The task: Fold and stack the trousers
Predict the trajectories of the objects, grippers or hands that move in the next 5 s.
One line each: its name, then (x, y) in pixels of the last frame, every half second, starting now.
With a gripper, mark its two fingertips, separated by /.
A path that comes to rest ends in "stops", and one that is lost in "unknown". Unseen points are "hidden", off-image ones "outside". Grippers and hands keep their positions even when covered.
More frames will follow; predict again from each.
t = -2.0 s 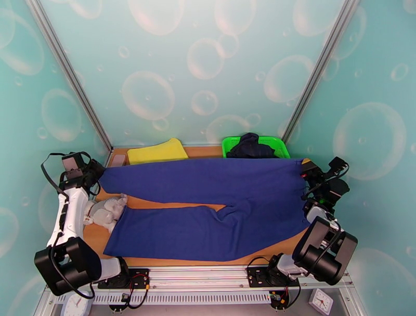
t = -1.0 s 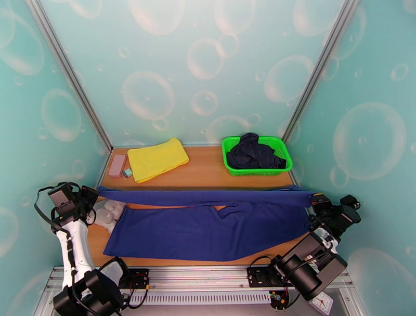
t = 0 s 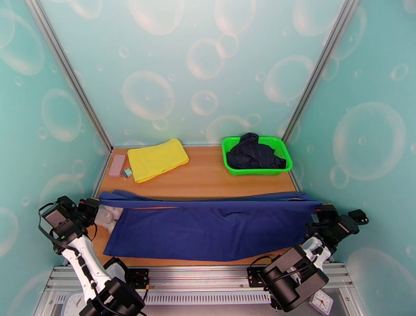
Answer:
left gripper: (101, 200)/(100, 203) (102, 200)/(104, 203) (122, 206)/(126, 211) (176, 226)/(176, 234) (186, 238)/(184, 246) (184, 242)/(182, 250) (182, 243)/(180, 252) (183, 244)/(180, 253) (185, 245)/(182, 253) (188, 246)/(183, 254) (190, 247)/(186, 256)
right gripper: (320, 205)/(322, 204) (330, 211)/(336, 210) (305, 211)/(314, 213) (227, 213)/(231, 221) (211, 235)/(213, 243) (210, 240)/(212, 248) (208, 240)/(211, 247) stops

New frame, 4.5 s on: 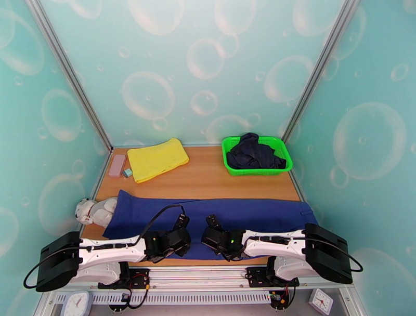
blue trousers: (211, 229) (211, 229) (211, 229) (211, 229) (211, 229) (211, 230) (211, 234) (211, 236) (210, 235) (203, 228) (191, 211)
left gripper: (188, 246)/(183, 254) (190, 247)/(186, 256) (193, 248)/(188, 258) (194, 247)/(189, 257) (192, 241)/(189, 254) (187, 240)/(186, 245) (188, 256)/(187, 262) (186, 257)/(184, 265) (185, 229)/(184, 237) (175, 211)/(174, 215) (169, 201)/(168, 206)
right gripper: (204, 240)/(208, 247) (205, 239)/(209, 246) (205, 239)/(209, 246) (207, 239)/(210, 245) (209, 240)/(211, 244) (212, 243)/(213, 248) (213, 263)/(214, 269) (215, 271)/(217, 283) (217, 224)/(219, 231) (209, 213)/(210, 217) (203, 192)/(203, 197)

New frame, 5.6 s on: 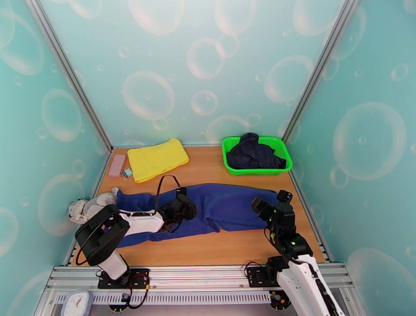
blue trousers: (193, 211) (194, 209) (194, 209) (194, 209) (196, 212) (198, 215) (199, 216) (200, 216) (217, 215) (222, 216) (224, 215)
left gripper: (195, 208)/(194, 213) (194, 206)/(193, 211) (194, 205)/(194, 211) (194, 205)/(194, 211) (192, 209)/(191, 215) (189, 213)/(188, 218) (197, 220)/(196, 225) (194, 218)/(194, 223) (196, 215)/(196, 220) (175, 215)/(173, 223) (158, 218)/(153, 229)
right gripper: (256, 199)/(252, 206) (275, 212)/(271, 219) (281, 217)/(276, 224) (282, 213)/(280, 217) (288, 213)/(286, 217) (294, 214)/(292, 218) (289, 197)/(285, 203) (242, 201)/(241, 207) (252, 201)/(251, 206) (225, 198)/(225, 204) (204, 195)/(204, 201)

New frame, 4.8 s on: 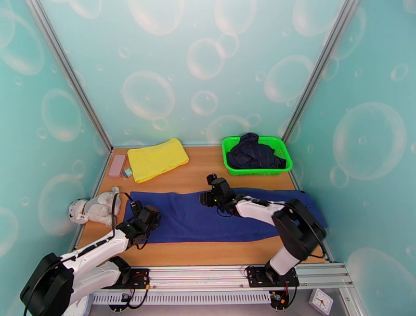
left gripper: (159, 216)/(156, 226) (156, 222)/(149, 233) (152, 223)/(143, 235) (147, 220)/(138, 234) (146, 219)/(138, 233) (145, 218)/(137, 232) (146, 217)/(138, 231) (146, 218)/(141, 227) (145, 213)/(142, 218) (145, 208)/(142, 213) (146, 205)/(141, 212)
right gripper: (201, 196)/(202, 202) (208, 193)/(208, 198) (211, 192)/(211, 196) stops

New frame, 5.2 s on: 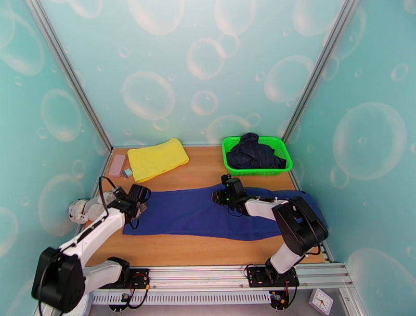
blue trousers: (225, 213) (225, 213) (224, 213) (209, 212) (185, 210) (196, 212) (202, 213) (204, 213) stops
left gripper: (147, 204)/(141, 211) (146, 199)/(137, 207) (144, 196)/(139, 201) (132, 190)/(129, 193) (114, 182)/(111, 185) (143, 183)/(139, 187) (170, 189)/(167, 192) (181, 193)/(179, 199) (192, 197)/(191, 205) (192, 204)/(191, 212) (184, 213)/(184, 220)
right gripper: (213, 194)/(213, 200) (213, 193)/(213, 199) (217, 192)/(216, 197) (221, 197)/(220, 203) (224, 207)/(224, 212) (222, 211)/(222, 216) (228, 197)/(227, 202) (228, 198)/(227, 203) stops

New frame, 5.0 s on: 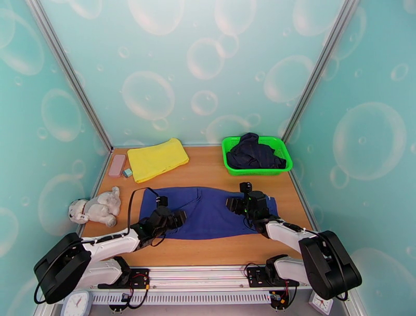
blue trousers: (205, 213) (205, 213) (205, 213) (205, 213) (205, 213) (205, 213) (205, 213) (184, 207) (176, 206) (175, 207) (182, 207)
left gripper: (184, 213)/(184, 220) (207, 218)/(207, 224) (191, 204)/(190, 210) (164, 205)/(163, 213) (155, 192)/(154, 203) (152, 198)/(150, 206) (149, 204)/(146, 209) (138, 186)/(135, 190) (139, 181)/(136, 185) (145, 182)/(142, 186) (159, 185)/(155, 189)
right gripper: (228, 201)/(226, 206) (230, 199)/(229, 204) (231, 198)/(230, 203) (248, 200)/(246, 205) (259, 196)/(255, 201) (255, 197)/(252, 202) (250, 198)/(248, 203) (248, 199)/(245, 203) (238, 200)/(236, 205) (229, 201)/(228, 207) (227, 204)/(226, 209)

